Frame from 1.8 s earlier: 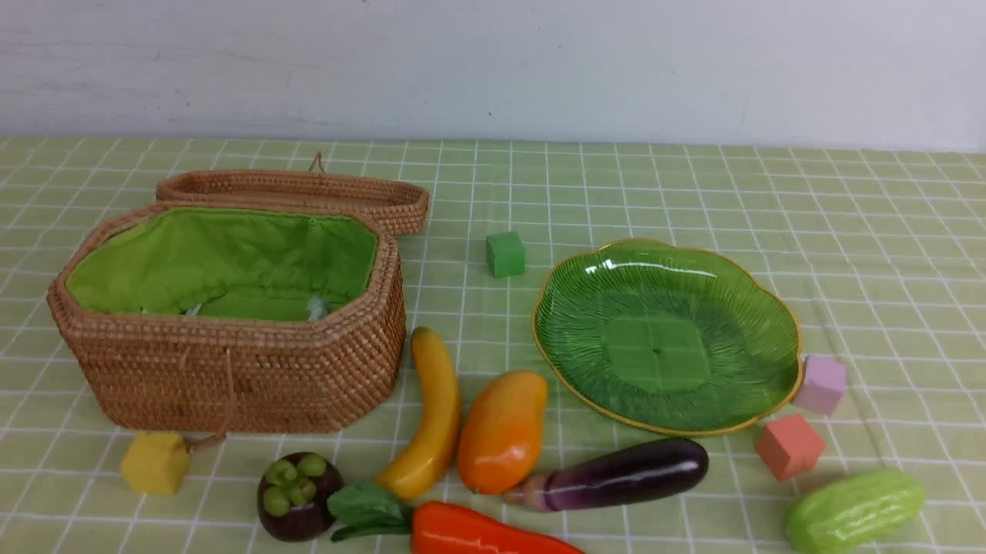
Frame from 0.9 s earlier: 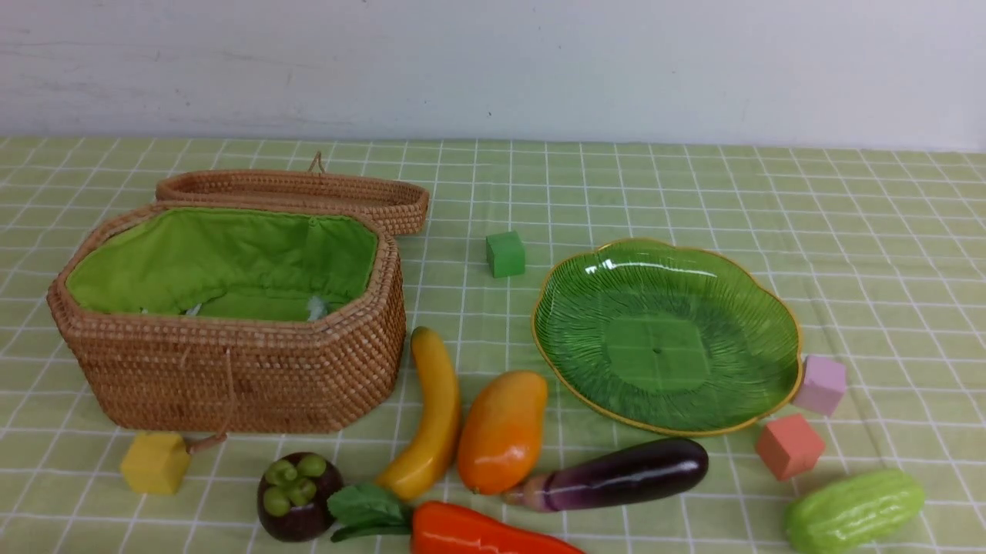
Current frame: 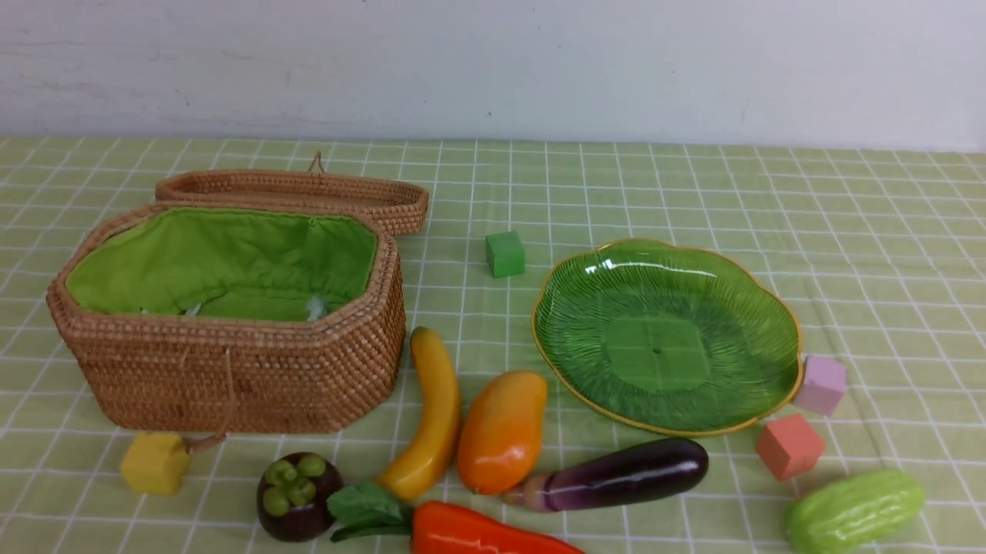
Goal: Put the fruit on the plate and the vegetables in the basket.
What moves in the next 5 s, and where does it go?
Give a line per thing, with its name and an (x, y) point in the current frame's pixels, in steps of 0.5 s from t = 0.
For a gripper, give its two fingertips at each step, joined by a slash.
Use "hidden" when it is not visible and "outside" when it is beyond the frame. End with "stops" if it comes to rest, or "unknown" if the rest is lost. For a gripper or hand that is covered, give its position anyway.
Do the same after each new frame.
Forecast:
dark purple mangosteen: (299, 497) (299, 497) (299, 497) (299, 497) (299, 497) (299, 497) (387, 452) (533, 376) (679, 300) (687, 308) (642, 322)
robot's left gripper: outside (81, 451)/(81, 451) (237, 460)/(237, 460) (263, 478)/(311, 520) (283, 465)/(324, 537) (298, 474)/(329, 537) (256, 503)/outside (325, 382)/(377, 444) (659, 284)/(707, 343) (696, 284)/(740, 332) (695, 269)/(746, 324)

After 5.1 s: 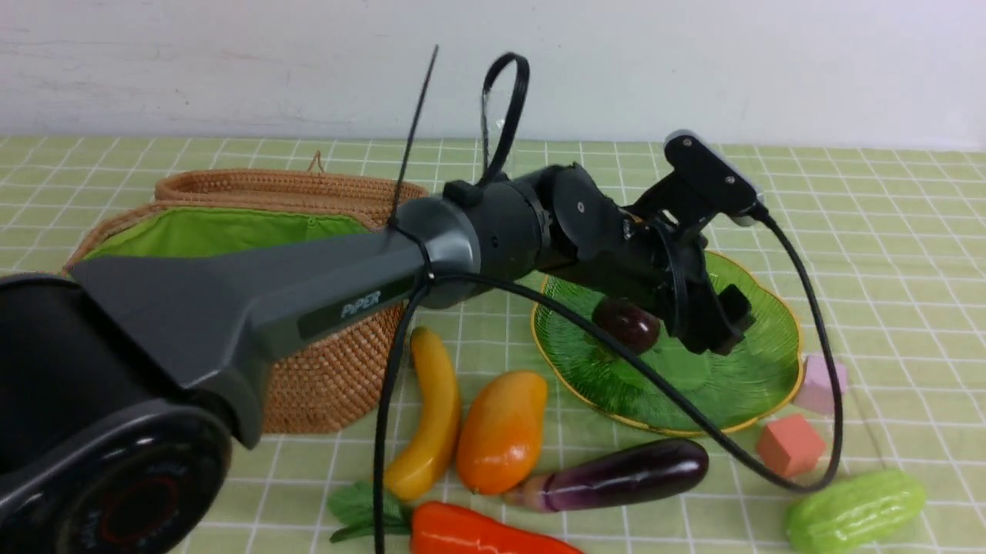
orange carrot with green leaves: (465, 531) (465, 531) (465, 531) (462, 533) (457, 537) (426, 504) (291, 325) (195, 220) (176, 223) hidden hidden
robot's left gripper: (707, 269)/(756, 322) (596, 329)/(612, 341) (478, 552)/(478, 552) (463, 514)/outside (462, 512)/outside (432, 525)/outside (318, 295)/(332, 359) (169, 213)/(179, 263) (161, 182)/(182, 254) (234, 166)/(269, 189) (415, 448)/(415, 448)

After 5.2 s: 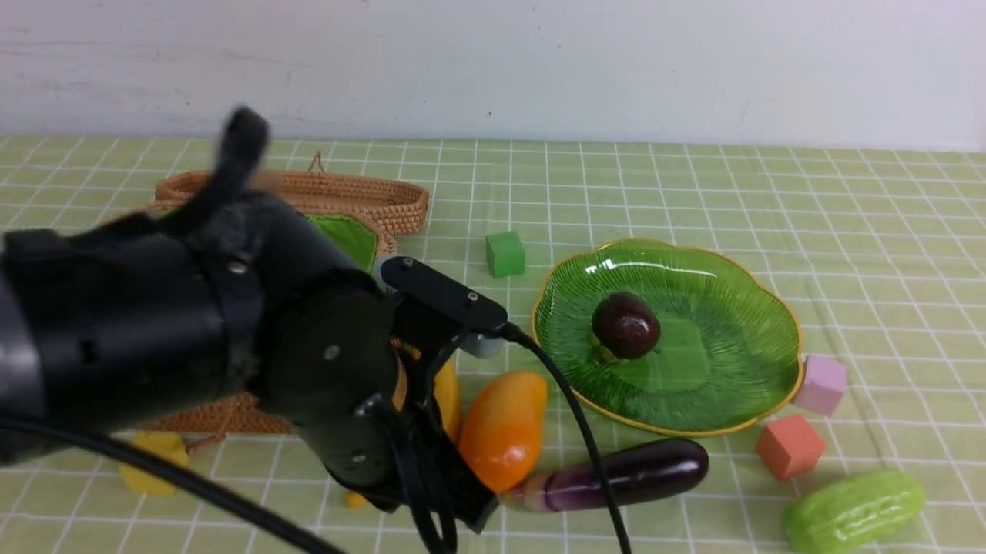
yellow banana: (428, 422) (428, 422) (428, 422) (433, 418) (437, 400) (456, 387) (474, 348) (509, 321) (572, 307) (699, 321) (702, 326)
robot's left gripper: (410, 482)/(414, 485) (400, 444)/(452, 484) (396, 463)/(438, 501) (397, 471)/(429, 497) (401, 424)/(437, 448) (418, 429)/(456, 454) (429, 384)/(466, 413) (440, 363)/(475, 395) (506, 353)/(526, 397) (650, 341)/(663, 380) (685, 326)/(712, 390)

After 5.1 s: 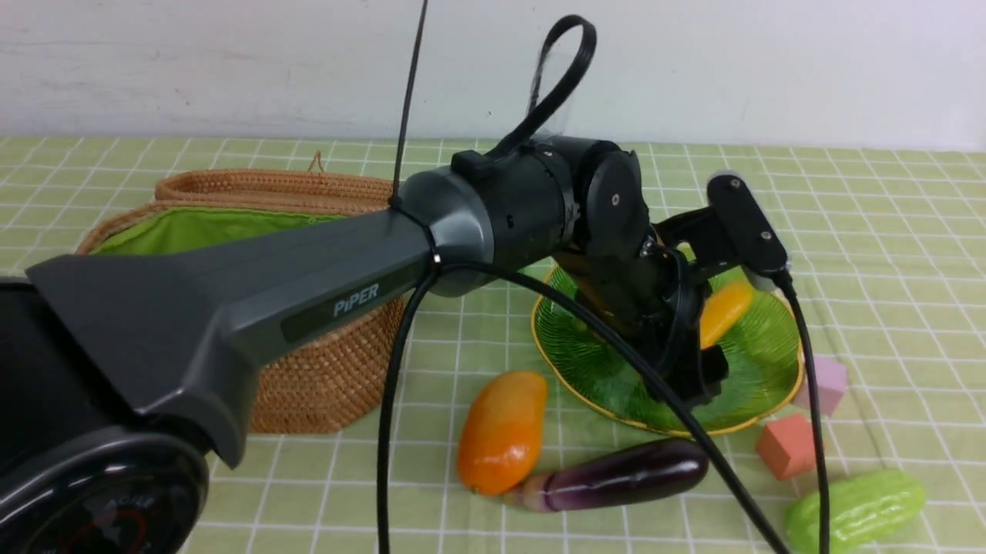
yellow banana: (696, 326) (678, 337) (710, 328) (710, 328) (710, 328) (710, 328) (710, 328) (710, 326) (707, 317) stops
orange mango: (502, 432) (502, 432) (502, 432) (490, 428) (472, 425) (562, 379) (662, 332) (677, 336) (683, 364) hidden hidden
robot's left gripper: (685, 324)/(714, 393) (641, 276)/(642, 276) (507, 407)/(519, 417) (493, 375)/(555, 426) (463, 393)/(514, 431) (517, 304)/(572, 350) (673, 298)/(720, 350) (685, 280)/(737, 345) (674, 235)/(692, 251) (460, 256)/(460, 256) (181, 477)/(181, 477)
robot's right gripper: outside outside outside outside outside outside outside outside outside (926, 487)/(932, 480) (654, 430)/(659, 423)

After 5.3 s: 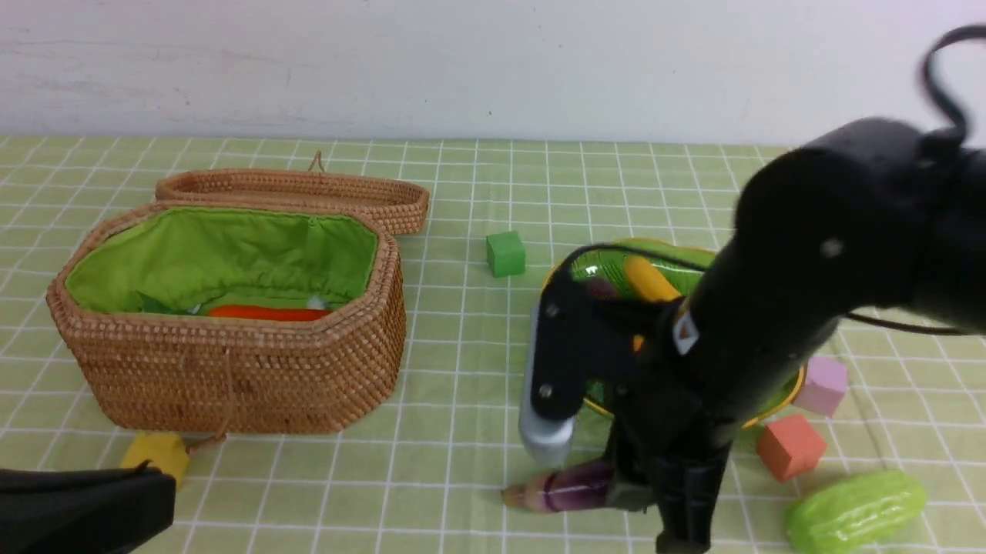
purple eggplant: (613, 475) (614, 477) (607, 479) (569, 471) hidden hidden hidden hidden hidden hidden hidden
light green gourd: (855, 511) (855, 511) (855, 511) (855, 511) (855, 511) (855, 511) (855, 511) (855, 511) (855, 511) (786, 465) (614, 349)
robot's left gripper: (161, 491)/(161, 491) (161, 502)/(161, 502) (157, 513)/(157, 513) (88, 493)/(88, 493) outside outside (73, 413)/(73, 413) (150, 503)/(150, 503) stops
robot's right gripper: (616, 501)/(616, 463) (584, 534)/(575, 458) (593, 532)/(583, 482) (448, 431)/(454, 383) (182, 162)/(212, 122) (170, 211)/(222, 133) (451, 220)/(458, 212) (800, 348)/(800, 348) (846, 447)/(906, 463) (824, 488)/(911, 530) (831, 524)/(896, 541)

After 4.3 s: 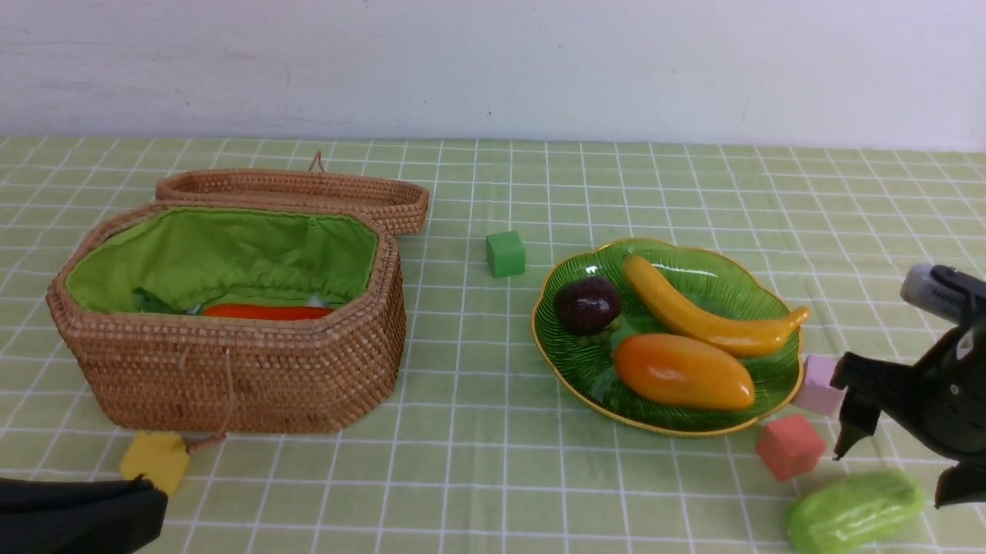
light green gourd: (855, 511) (683, 395) (511, 279) (339, 163) (324, 225) (308, 288) stops
robot's left gripper: (150, 505)/(151, 506) (150, 506)/(151, 507) (131, 472)/(133, 474) outside outside (74, 365)/(77, 366) outside (25, 514)/(26, 514) stops
robot's right gripper: (837, 443)/(932, 490) (825, 516)/(888, 542) (788, 400)/(854, 410) (281, 174)/(339, 146) (207, 208)/(287, 168) (384, 101)/(403, 90) (708, 280)/(710, 279) (930, 550)/(933, 549) (943, 544)/(947, 541) outside outside

